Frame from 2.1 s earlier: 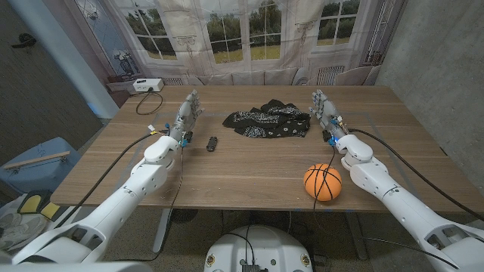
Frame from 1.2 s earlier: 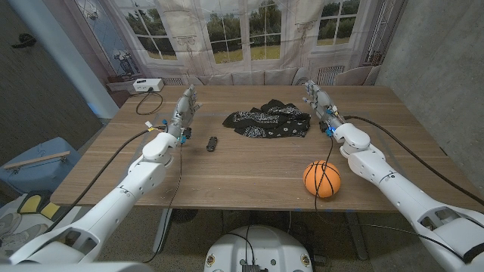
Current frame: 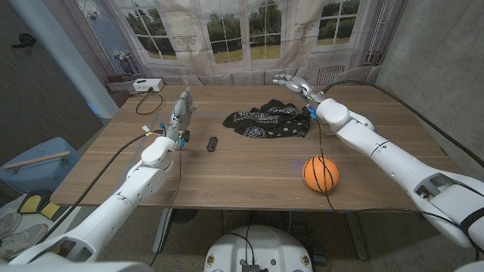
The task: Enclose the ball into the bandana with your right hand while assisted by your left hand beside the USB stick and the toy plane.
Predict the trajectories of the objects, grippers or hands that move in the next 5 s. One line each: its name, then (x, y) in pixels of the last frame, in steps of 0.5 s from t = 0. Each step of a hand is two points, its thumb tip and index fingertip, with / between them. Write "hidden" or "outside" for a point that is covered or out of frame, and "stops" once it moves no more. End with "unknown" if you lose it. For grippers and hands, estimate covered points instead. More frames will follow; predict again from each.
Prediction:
black paisley bandana: (269, 121) (269, 121) (269, 121) (269, 121) (269, 121) (269, 122) (269, 122) (268, 122) (267, 116) (266, 100) (274, 83)
left robot hand: (197, 107)/(189, 87) (196, 107)/(188, 87) (195, 107)/(187, 88) (195, 107)/(187, 88) (195, 107)/(187, 89) (196, 108)/(188, 89) (196, 109)/(189, 89) (197, 109)/(190, 88) (197, 107)/(191, 87) (200, 105)/(200, 86) (203, 104)/(209, 88)
right robot hand: (273, 81)/(275, 76) (269, 88)/(271, 80) (266, 94)/(268, 84) (266, 100)/(268, 89) (267, 105)/(269, 94) (268, 107)/(270, 99) (270, 110)/(271, 103) (271, 109)/(270, 104) (266, 88)/(266, 82) (278, 51)/(280, 43) (294, 20)/(295, 12)

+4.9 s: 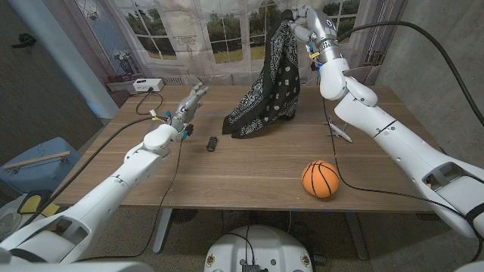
black paisley bandana: (271, 86) (284, 68) (292, 55) (284, 60) (283, 56) (281, 55) (278, 58) (279, 58) (290, 58) (312, 67) (334, 75)
left robot hand: (203, 104)/(208, 88) (204, 102)/(216, 90) (222, 99)/(215, 88) (229, 101)/(226, 93) (239, 100)/(236, 96) (252, 96)/(247, 92) (256, 92)/(254, 88) (256, 90)/(256, 84) (258, 80)/(257, 73) (265, 69)/(262, 63) (272, 57)/(267, 53)
right robot hand: (291, 25)/(293, 15) (303, 1)/(304, 0) outside outside outside outside outside outside outside outside (421, 0)/(426, 0)

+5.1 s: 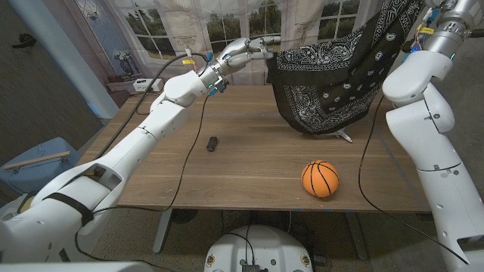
black paisley bandana: (338, 77) (340, 94) (342, 110) (341, 123) (339, 134) (336, 144) (334, 155) (333, 167) (331, 177) (329, 180) (327, 184)
left robot hand: (273, 55)/(268, 51) (280, 52)/(275, 49) (288, 49)/(282, 46) (293, 56)/(288, 53) (297, 69)/(292, 65) (301, 83)/(296, 77) (302, 90)/(302, 89) (301, 94)/(310, 100) (300, 96)/(317, 108) (299, 90)/(316, 103) (298, 85)/(315, 98)
right robot hand: (421, 0)/(426, 0) (426, 24)/(431, 20) (430, 47)/(436, 41) (428, 72)/(433, 64) (421, 97)/(426, 89) (415, 121)/(419, 113) (410, 129)/(415, 129) (406, 124)/(413, 139) (401, 123)/(411, 150) (396, 140)/(406, 161) (391, 156)/(402, 173)

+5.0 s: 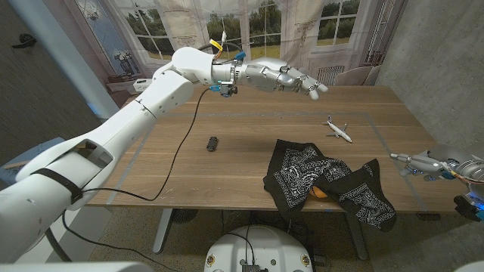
black paisley bandana: (327, 184) (327, 184) (327, 184) (327, 184) (327, 184) (327, 184) (327, 184) (325, 185) (319, 187) (306, 186) (301, 186)
small orange basketball: (319, 178) (319, 178) (319, 178) (319, 178) (319, 178) (319, 178) (319, 179) (318, 180) hidden (307, 178) (307, 180)
left robot hand: (298, 85)/(315, 98) (300, 81)/(317, 94) (294, 62)/(312, 63) (277, 39)/(292, 27) (270, 29)/(284, 17) (273, 30)/(288, 17) (276, 31)/(292, 18) (278, 31)/(295, 18) (280, 30)/(297, 18) (278, 26)/(296, 19) (273, 24)/(292, 18)
right robot hand: (391, 156)/(402, 173) (424, 154)/(435, 150) (418, 138)/(431, 124) (377, 127)/(384, 115) (342, 132)/(348, 121) (325, 146)/(331, 134) (314, 161)/(322, 147) (310, 173)/(317, 153) (308, 181)/(314, 154) (296, 176)/(299, 155) (294, 178)/(302, 156)

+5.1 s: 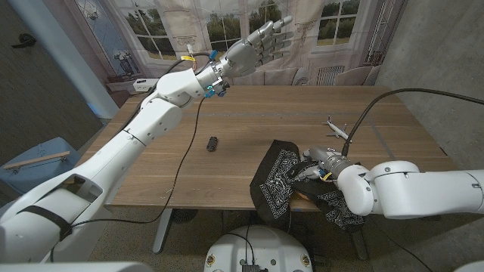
black paisley bandana: (301, 186) (307, 172) (301, 163) (296, 167) (294, 164) (294, 162) (295, 160) (296, 158) (295, 165) (294, 169) (292, 169)
small orange basketball: (307, 181) hidden (290, 150) hidden hidden hidden hidden (286, 153) hidden hidden hidden
left robot hand: (271, 23)/(291, 18) (267, 24)/(287, 19) (263, 23)/(282, 17) (261, 25)/(280, 18) (258, 26)/(277, 18) (259, 26)/(273, 17) (261, 26)/(268, 15) (263, 26)/(264, 14) (264, 26)/(264, 13) (264, 25)/(264, 12) (254, 23)/(262, 10)
right robot hand: (294, 179)/(303, 156) (307, 142)/(301, 139) (302, 131)/(296, 130) (295, 140)/(289, 139) (290, 133)/(283, 131) (290, 129)/(283, 127) (291, 126)/(285, 124) (292, 122)/(286, 121) (284, 131)/(282, 122) (277, 138)/(275, 124) (272, 151)/(273, 131)

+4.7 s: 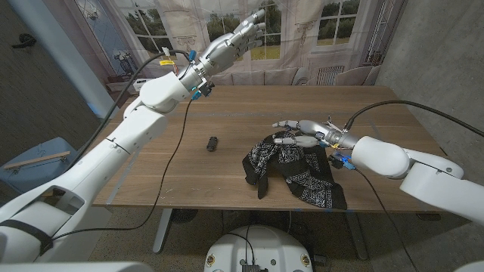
black paisley bandana: (294, 169) (291, 169) (290, 170) (290, 168) (289, 170) (287, 167) (268, 147) (249, 128) (237, 104) (244, 93) (259, 107)
left robot hand: (264, 25)/(264, 11) (247, 22)/(260, 9) (242, 31)/(244, 21) (213, 30)/(209, 26) (213, 31)/(208, 27) (218, 32)/(212, 28) (220, 31)/(214, 26) (219, 28)/(214, 21) (212, 13)/(207, 8) (204, 1)/(199, 0) (200, 0)/(196, 0)
right robot hand: (275, 141)/(273, 125) (270, 159)/(272, 135) (271, 164)/(277, 137) (277, 162)/(280, 136) (282, 164)/(281, 138) (281, 158)/(278, 134) (271, 139)/(270, 115) (257, 121)/(258, 96) (246, 99)/(248, 72) (251, 87)/(254, 62) (263, 97)/(265, 75)

